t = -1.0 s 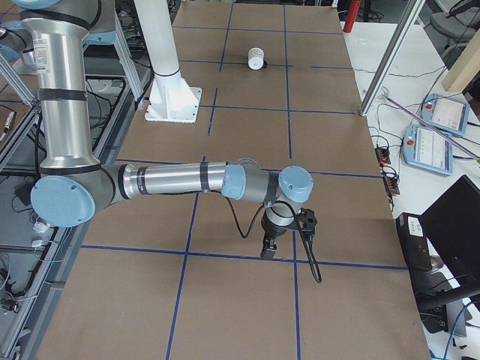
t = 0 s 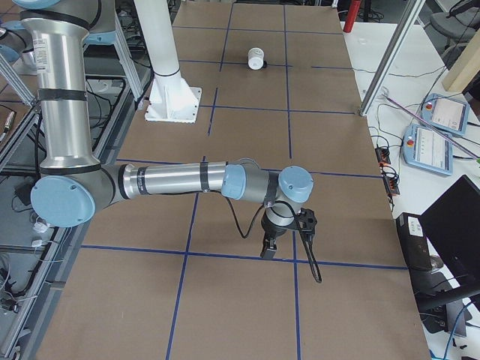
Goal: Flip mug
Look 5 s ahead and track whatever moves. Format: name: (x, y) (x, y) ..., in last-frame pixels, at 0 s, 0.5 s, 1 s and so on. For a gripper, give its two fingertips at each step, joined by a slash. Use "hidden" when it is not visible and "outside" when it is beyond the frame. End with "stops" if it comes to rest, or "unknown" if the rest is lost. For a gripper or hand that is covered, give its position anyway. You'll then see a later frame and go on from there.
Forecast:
white mug: (257, 58) (257, 58) (257, 58) (257, 58) (257, 58) (256, 59) (257, 59) (262, 57) (267, 63) (274, 73) (271, 83)
robot's left gripper: outside/(273, 2) (276, 10)/(273, 16) (271, 28)/(269, 33) (262, 41)/(262, 41) (258, 49)/(259, 45) (256, 55)/(256, 50) (250, 61)/(250, 59) (257, 58)/(257, 58) (268, 63)/(268, 63) (275, 77)/(276, 78) (267, 94)/(267, 95)

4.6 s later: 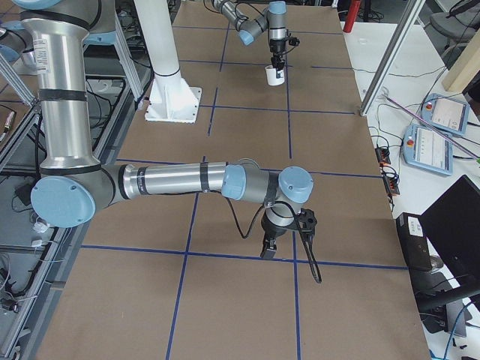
white mug: (275, 75) (270, 85) (264, 95) (262, 100) stops
robot's left gripper: (274, 81)/(274, 81) (264, 99)/(265, 99) (256, 103)/(258, 108) (263, 87)/(267, 94) (275, 57)/(276, 63) (280, 23)/(277, 30) outside/(270, 5) outside/(269, 4) stops

